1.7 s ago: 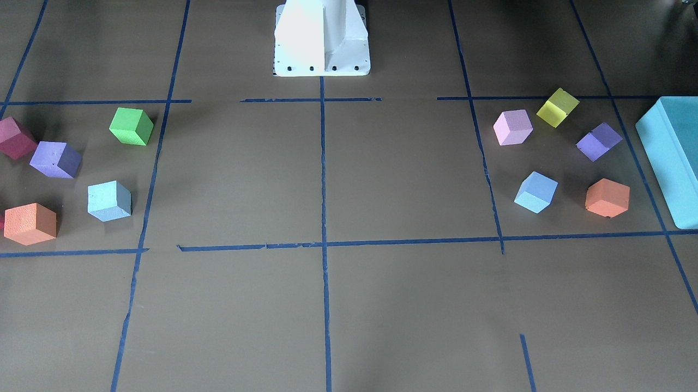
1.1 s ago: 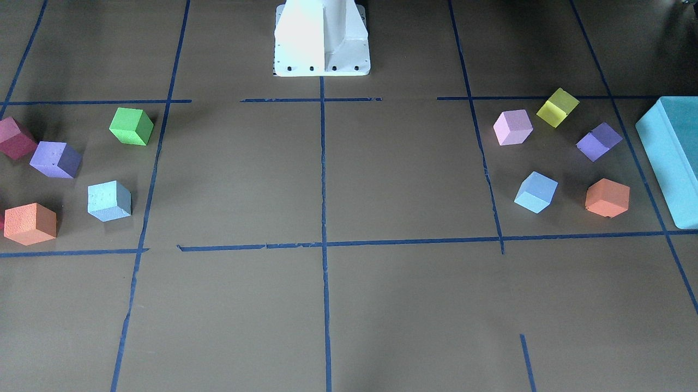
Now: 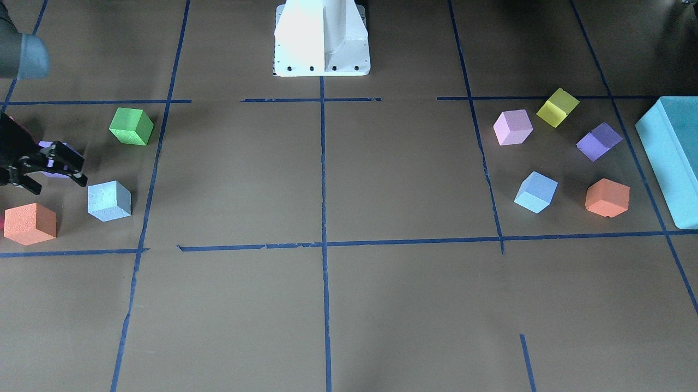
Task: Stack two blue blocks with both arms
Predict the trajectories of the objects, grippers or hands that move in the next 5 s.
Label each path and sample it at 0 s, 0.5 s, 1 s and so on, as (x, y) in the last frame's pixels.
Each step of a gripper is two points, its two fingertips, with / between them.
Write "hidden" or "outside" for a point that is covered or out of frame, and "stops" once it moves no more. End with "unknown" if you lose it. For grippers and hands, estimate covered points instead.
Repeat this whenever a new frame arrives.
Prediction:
light blue block: (109, 200) (109, 200) (110, 200) (112, 198) (136, 197) (201, 198) (266, 198) (301, 197) (311, 193) (320, 190) (323, 189)
robot's right gripper: (83, 184)/(40, 191) (127, 196)/(86, 204) (131, 202)/(92, 208) (128, 204)/(95, 210) (133, 205)/(110, 210) (212, 206)/(188, 212) (295, 205)/(272, 209) (325, 200)/(303, 203) (331, 199)/(311, 201) (335, 198)/(311, 201) (344, 193)/(304, 202)

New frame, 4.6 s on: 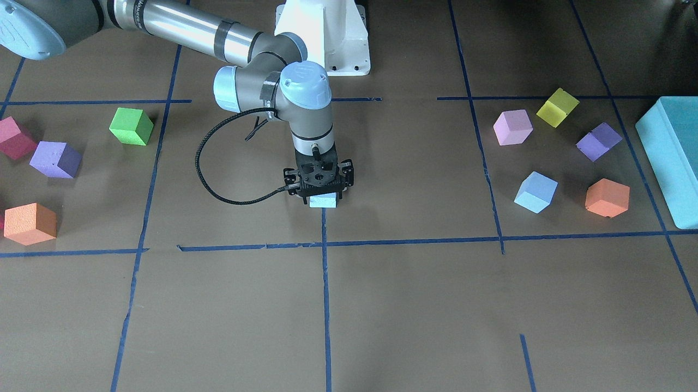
light blue block: (536, 192) (536, 192) (536, 192) (536, 192) (536, 192) (536, 192) (521, 190) (482, 187) (443, 184) (379, 176) (347, 177)
robot's left gripper: outside outside/(686, 115) (633, 169)/(591, 156) (576, 192)/(538, 174) (565, 197)/(528, 180) (556, 199)/(521, 181) (549, 198)/(519, 183) (531, 195)/(511, 187) (460, 185)/(438, 181) (367, 173)/(344, 170) (331, 179)/(308, 178)
robot's right gripper: (339, 196)/(307, 201) (332, 191)/(290, 201) (239, 177)/(194, 188) (186, 171)/(141, 179) (176, 172)/(131, 179) (176, 172)/(131, 179) (175, 171)/(131, 179) (175, 173)/(130, 180) (166, 172)/(122, 180) stops

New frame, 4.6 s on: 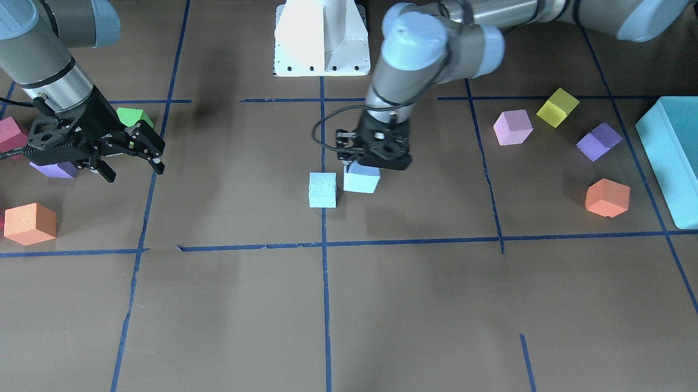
light blue block: (361, 174) (342, 178) (323, 182) (322, 179) (321, 177) (320, 175) (319, 177) (318, 180) stops
robot's left gripper: (353, 174)/(329, 172) (329, 180)/(306, 179) (333, 180)/(310, 180) (333, 175)/(311, 176) (329, 170)/(307, 170) (329, 174)/(307, 173) (328, 177)/(306, 177) stops

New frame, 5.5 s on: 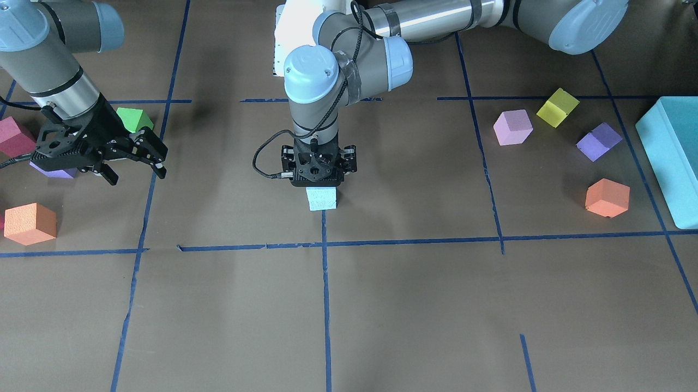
robot's left gripper: (336, 179)/(303, 179) (337, 176)/(295, 175) (364, 163)/(316, 161) (481, 155)/(431, 149) (629, 154)/(575, 144) outside/(672, 142) outside outside outside stops
robot's right gripper: (162, 176)/(118, 182) (162, 176)/(118, 182) (161, 176)/(116, 182) (106, 176)/(59, 184) (6, 158)/outside outside outside outside outside stops

